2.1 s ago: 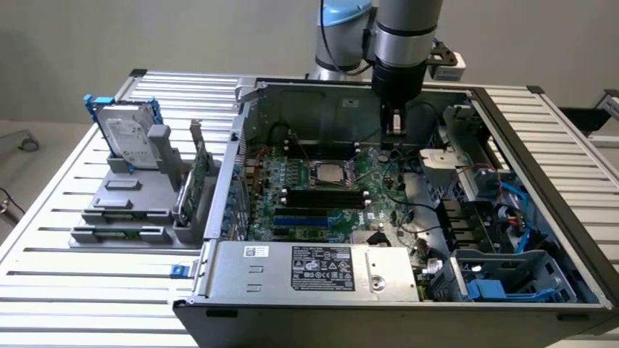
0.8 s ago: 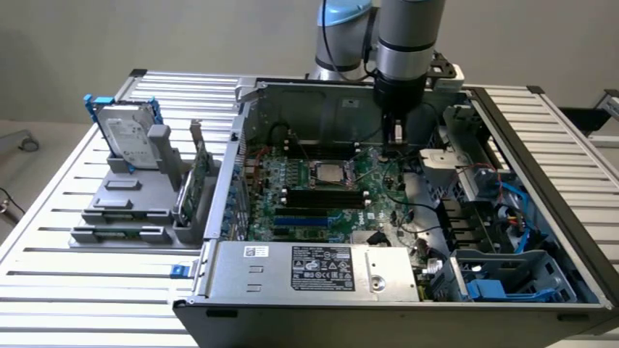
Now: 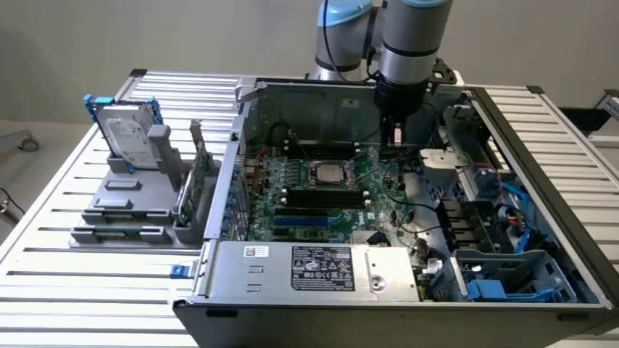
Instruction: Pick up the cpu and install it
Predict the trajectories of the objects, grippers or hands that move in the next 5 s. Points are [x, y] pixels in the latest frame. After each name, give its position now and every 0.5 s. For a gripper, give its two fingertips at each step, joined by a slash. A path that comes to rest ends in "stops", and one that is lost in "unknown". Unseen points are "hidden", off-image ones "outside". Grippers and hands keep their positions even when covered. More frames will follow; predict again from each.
metal CPU socket load plate: [363, 166] [362, 165] [362, 164] [359, 163] [355, 161] [350, 159] [346, 159] [331, 173] stops
gripper: [384, 157]/[384, 157] [383, 155]/[383, 155] [380, 153]/[380, 153] [377, 152]/[377, 152] [370, 151]/[370, 151] [362, 150]/[362, 149] [355, 149]/[355, 149] [349, 148]/[349, 148] [343, 147]/[343, 147] [333, 147]/[333, 147] [323, 149]/[323, 149]

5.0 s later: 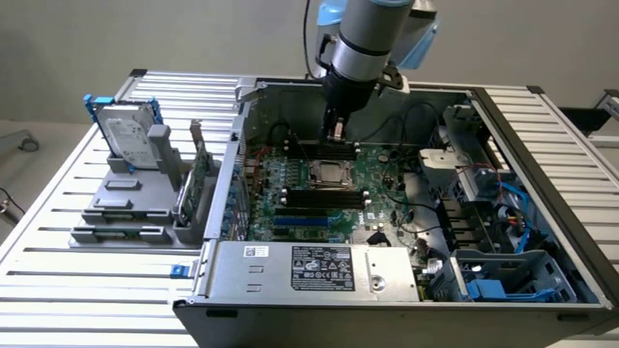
thin metal socket lever: [303, 151] [303, 151] [303, 153] [305, 158] [306, 162] [308, 167] [309, 171] stops
gripper: [323, 149]/[323, 149] [319, 153]/[319, 153] [317, 157]/[317, 157] [315, 160]/[315, 160] [312, 164]/[312, 163] [311, 167]/[311, 167] [311, 170]/[311, 170] [311, 173]/[311, 173] stops

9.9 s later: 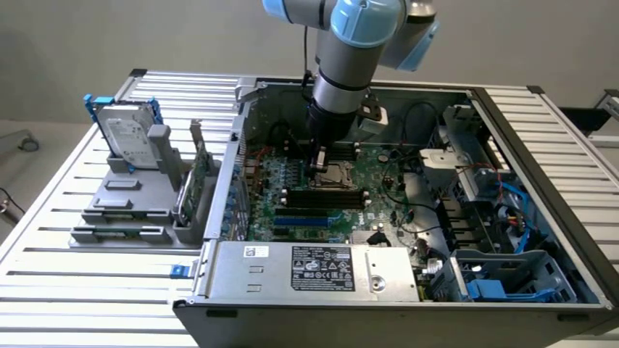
gripper: [310, 176]/[310, 176] [310, 176]/[310, 176] [310, 176]/[310, 176] [310, 176]/[310, 176] [310, 176]/[310, 176] [310, 176]/[310, 176] [310, 176]/[310, 176] [311, 175]/[311, 175] [311, 169]/[311, 169] [311, 163]/[311, 163] [312, 157]/[312, 157]

